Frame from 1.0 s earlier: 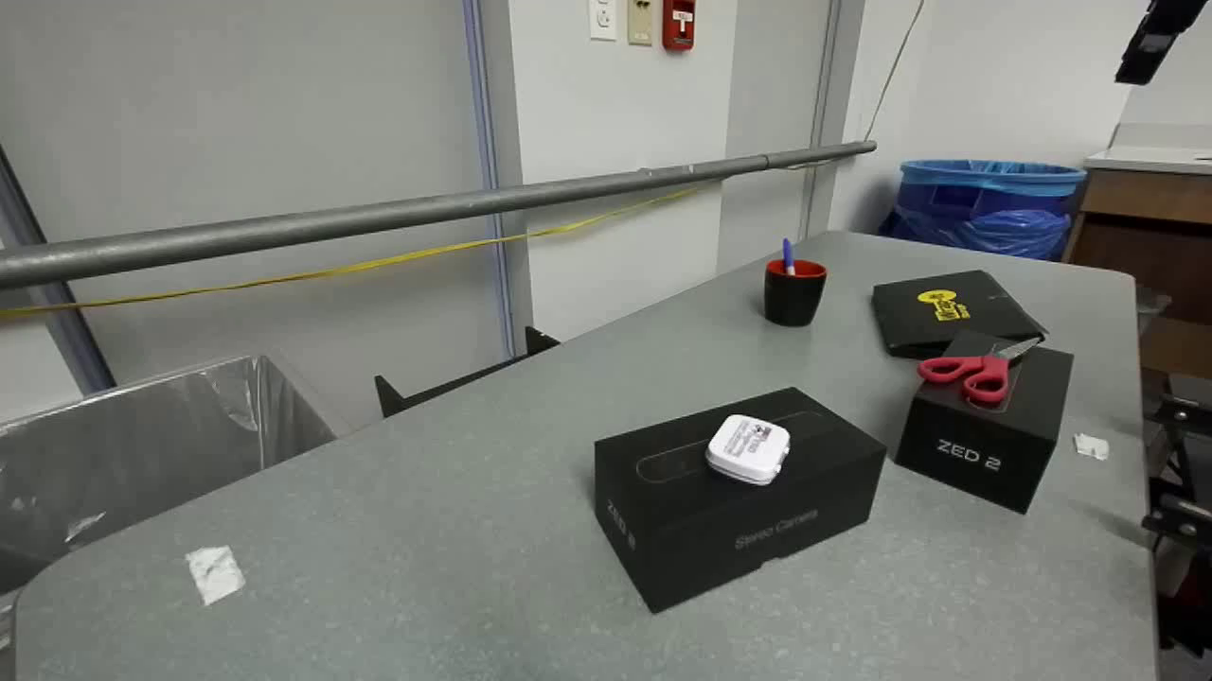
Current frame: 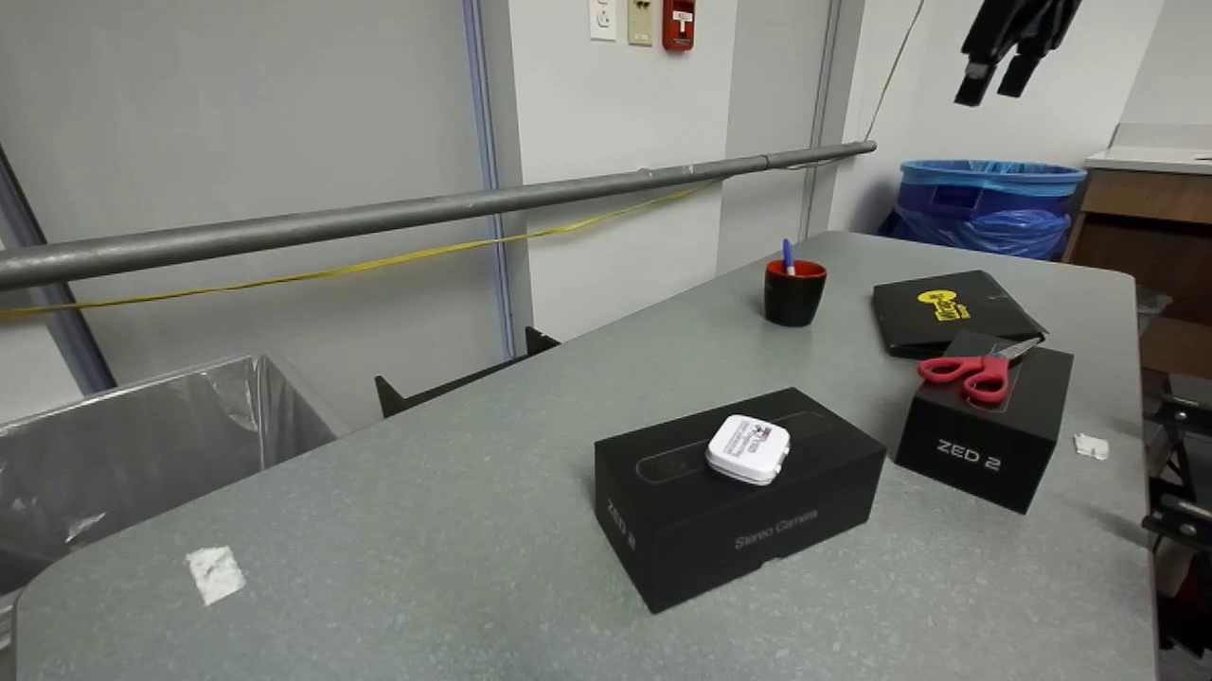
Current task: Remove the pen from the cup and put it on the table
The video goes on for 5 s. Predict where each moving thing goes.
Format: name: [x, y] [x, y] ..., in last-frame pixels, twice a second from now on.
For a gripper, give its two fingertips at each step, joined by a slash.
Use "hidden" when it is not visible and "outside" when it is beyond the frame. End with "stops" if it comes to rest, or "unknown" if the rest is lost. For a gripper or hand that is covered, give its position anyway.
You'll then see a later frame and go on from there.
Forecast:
blue-capped pen: [792, 276] [792, 276] [792, 276] [792, 276] [792, 276] [792, 276] [792, 276] [792, 276] [791, 275] [791, 252] [790, 207]
gripper: [1005, 94]/[966, 103] [960, 119]/[917, 128] [925, 157]/[872, 164] [852, 210]/[795, 216] [843, 214]/[787, 221] [833, 227]/[777, 234] [818, 232]/[763, 238] [805, 242]/[757, 247] [789, 247]/[772, 248] [788, 222]/[782, 223] [788, 162]/[781, 161]

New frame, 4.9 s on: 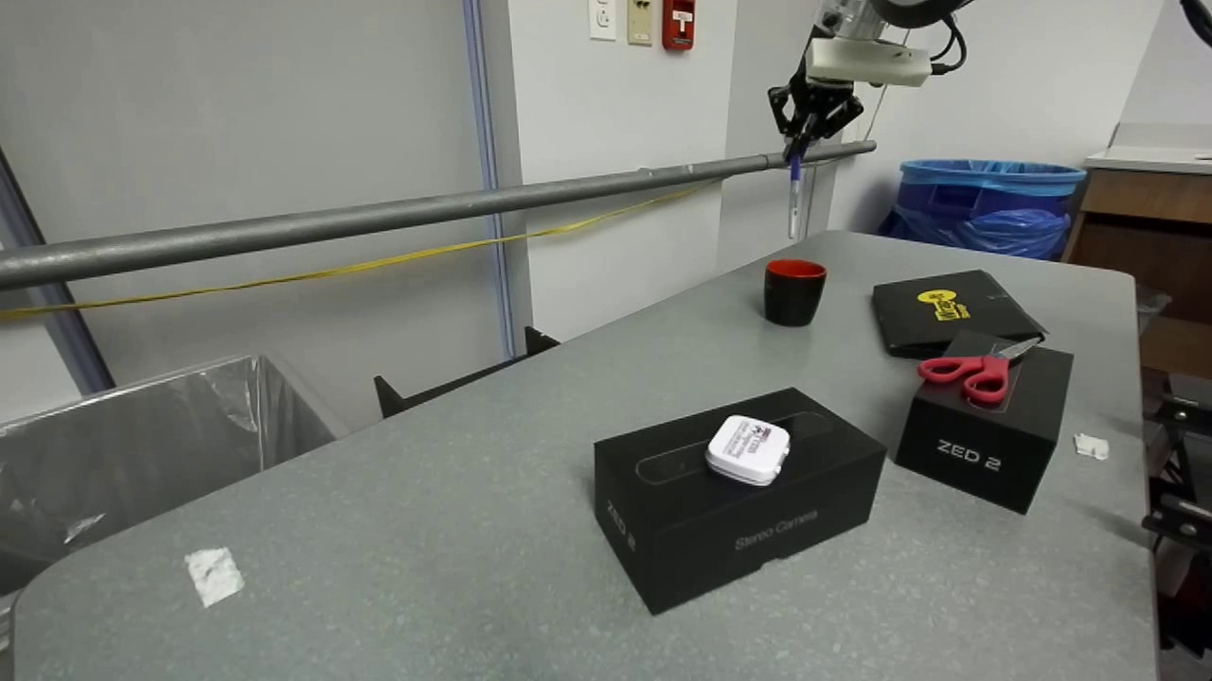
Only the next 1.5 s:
blue-capped pen: [795, 195] [774, 287] [773, 357] [761, 373]
gripper: [793, 160]/[787, 159] [754, 261]/[748, 261] [753, 314]/[742, 317] [768, 296]/[728, 311]

